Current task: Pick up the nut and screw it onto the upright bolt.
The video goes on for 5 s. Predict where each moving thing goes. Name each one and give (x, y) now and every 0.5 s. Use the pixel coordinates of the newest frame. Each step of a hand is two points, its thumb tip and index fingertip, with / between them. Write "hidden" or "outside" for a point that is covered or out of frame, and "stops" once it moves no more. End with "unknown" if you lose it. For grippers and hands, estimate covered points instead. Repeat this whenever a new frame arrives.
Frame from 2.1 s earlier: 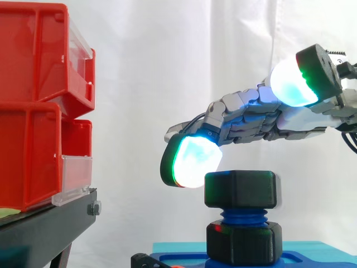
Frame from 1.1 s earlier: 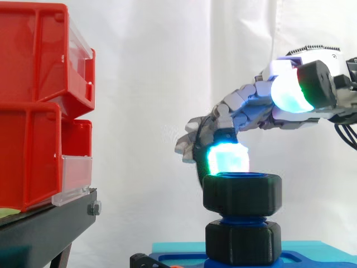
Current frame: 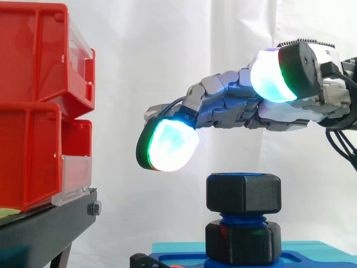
five-fingered robot hand: (268, 77)/(166, 164) (276, 95)/(190, 187) (277, 97)/(212, 182) (278, 98)/(234, 177) (275, 84)/(222, 157) (267, 53)/(167, 127) (271, 58)/(159, 144) (277, 68)/(162, 163) (279, 85)/(174, 171) (280, 102)/(186, 180) (280, 111)/(196, 182)

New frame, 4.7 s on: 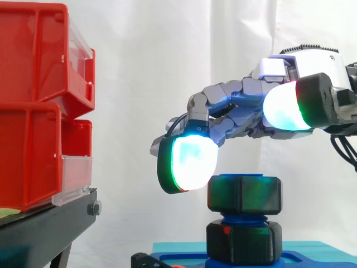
black hex nut: (244, 195) (250, 196) (248, 198) (244, 200) stops
five-fingered robot hand: (280, 108)/(191, 183) (279, 113)/(199, 181) (280, 118)/(208, 183) (286, 121)/(226, 183) (281, 104)/(208, 171) (276, 87)/(189, 158) (275, 76)/(173, 154) (285, 89)/(171, 178) (287, 95)/(178, 185) (287, 101)/(192, 188) (287, 112)/(213, 190)

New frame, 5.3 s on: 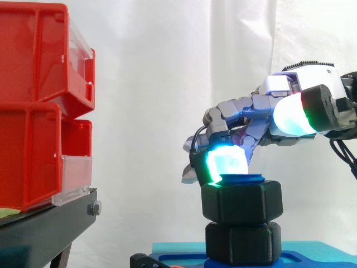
five-fingered robot hand: (288, 116)/(230, 185) (288, 110)/(234, 176) (280, 93)/(194, 161) (281, 95)/(177, 176) (290, 103)/(179, 194) (294, 107)/(188, 194) (298, 115)/(222, 192) (299, 117)/(241, 189) (293, 102)/(215, 185) (286, 87)/(189, 182) (285, 84)/(179, 185)

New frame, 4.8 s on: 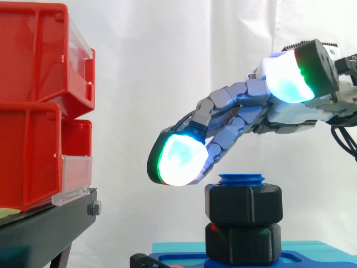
five-fingered robot hand: (283, 78)/(174, 179) (289, 92)/(187, 194) (293, 104)/(205, 197) (298, 115)/(241, 194) (298, 112)/(241, 186) (290, 86)/(198, 165) (286, 75)/(178, 163) (295, 94)/(183, 189) (297, 104)/(193, 196) (300, 116)/(216, 198) (304, 130)/(241, 200)

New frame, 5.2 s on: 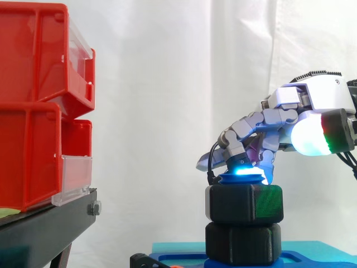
five-fingered robot hand: (306, 136)/(251, 201) (302, 116)/(206, 184) (289, 99)/(178, 170) (289, 108)/(169, 189) (286, 125)/(180, 203) (290, 132)/(204, 202) (294, 139)/(227, 200) (305, 125)/(223, 183) (323, 119)/(227, 171) (345, 143)/(252, 181) (356, 140)/(270, 172)

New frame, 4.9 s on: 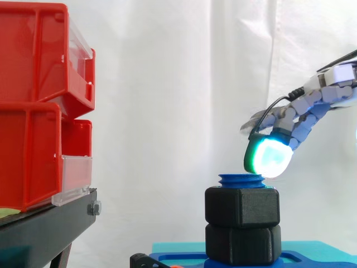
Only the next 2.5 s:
five-fingered robot hand: (356, 142)/(268, 173) (356, 131)/(279, 171) (356, 117)/(273, 164) (356, 111)/(272, 162) (356, 108)/(274, 161) (356, 107)/(274, 161)

